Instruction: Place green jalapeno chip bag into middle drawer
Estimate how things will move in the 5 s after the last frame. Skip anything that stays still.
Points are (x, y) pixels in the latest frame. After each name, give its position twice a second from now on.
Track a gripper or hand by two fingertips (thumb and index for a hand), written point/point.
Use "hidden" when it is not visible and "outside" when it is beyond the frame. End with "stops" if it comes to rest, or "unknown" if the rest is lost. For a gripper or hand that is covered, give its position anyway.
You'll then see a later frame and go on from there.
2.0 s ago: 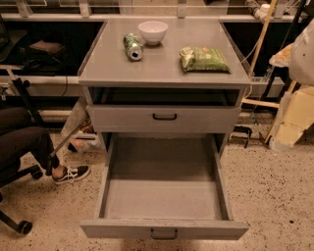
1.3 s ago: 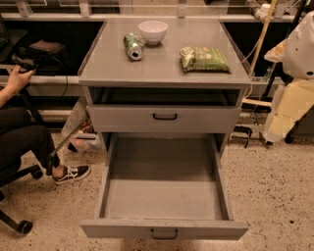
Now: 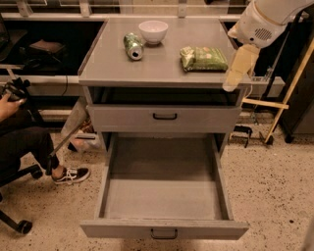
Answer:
robot gripper: (228, 89)/(229, 34) (215, 83)/(219, 32) (203, 78)/(209, 30) (195, 60)/(204, 15) (195, 45)/(205, 1) (195, 47)/(207, 4) (198, 55)/(212, 14) (201, 69)/(211, 28) (201, 73)/(210, 34) (202, 77)/(208, 41) (203, 73)/(208, 49)
human hand: (8, 94)/(24, 101) (11, 72)/(28, 75) (13, 49)/(31, 50) (14, 34)/(33, 33) outside (32, 89)/(46, 93) (40, 100)/(53, 104) (38, 101)/(50, 105) (30, 85)/(43, 89) (22, 69)/(36, 73) (13, 68)/(25, 70)

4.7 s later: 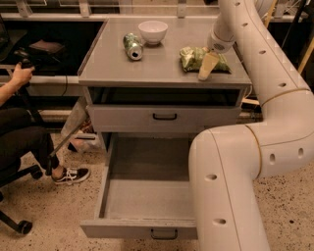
green jalapeno chip bag: (205, 60) (203, 58) (219, 52) (242, 43) (265, 34) (278, 29) (273, 33) (288, 21) (285, 24) (252, 61) (219, 97)
robot gripper: (202, 78)/(208, 43) (204, 70)/(207, 52) (221, 60)/(223, 49) (246, 50)/(248, 40) (271, 40)/(272, 30) (285, 36)/(286, 26) (280, 41)/(281, 31) (296, 31)/(296, 21) (291, 32)/(292, 22) (260, 70)/(262, 59) (229, 108)/(231, 96)
human hand: (20, 63)/(34, 68) (9, 70)/(20, 71) outside outside outside outside outside outside outside outside outside

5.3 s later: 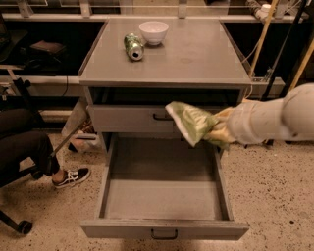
green jalapeno chip bag: (197, 125) (192, 139) (186, 154) (183, 170) (185, 180) (191, 179) (196, 179) (201, 183) (201, 185) stops
robot gripper: (204, 137)/(207, 124) (199, 150)/(201, 136) (193, 162)/(195, 149) (189, 176)/(191, 164) (192, 183)/(194, 172) (197, 183)/(198, 172) (201, 183)/(202, 173) (206, 186)/(207, 176) (206, 188)/(207, 178) (206, 191)/(207, 178) (205, 193)/(208, 175)
human hand: outside outside outside (5, 140)/(13, 139) outside outside (1, 146)/(13, 150) (1, 144)/(6, 149) outside outside outside

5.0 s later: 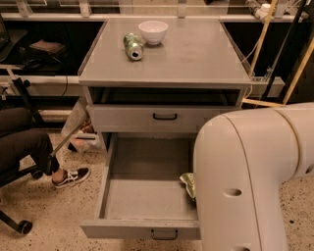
robot gripper: (205, 193)/(208, 175) (204, 197)/(210, 171) (203, 200)/(211, 167) (203, 199)/(217, 161) (204, 197)/(228, 154) (208, 193)/(237, 148) (211, 187)/(245, 141) (205, 173)/(246, 134) (201, 158)/(242, 126) (202, 152)/(244, 118) (203, 148)/(244, 112)
human hand: outside outside outside outside outside (6, 144)/(22, 143) (21, 153)/(24, 148) (18, 138)/(22, 133) (7, 98)/(18, 97) outside outside

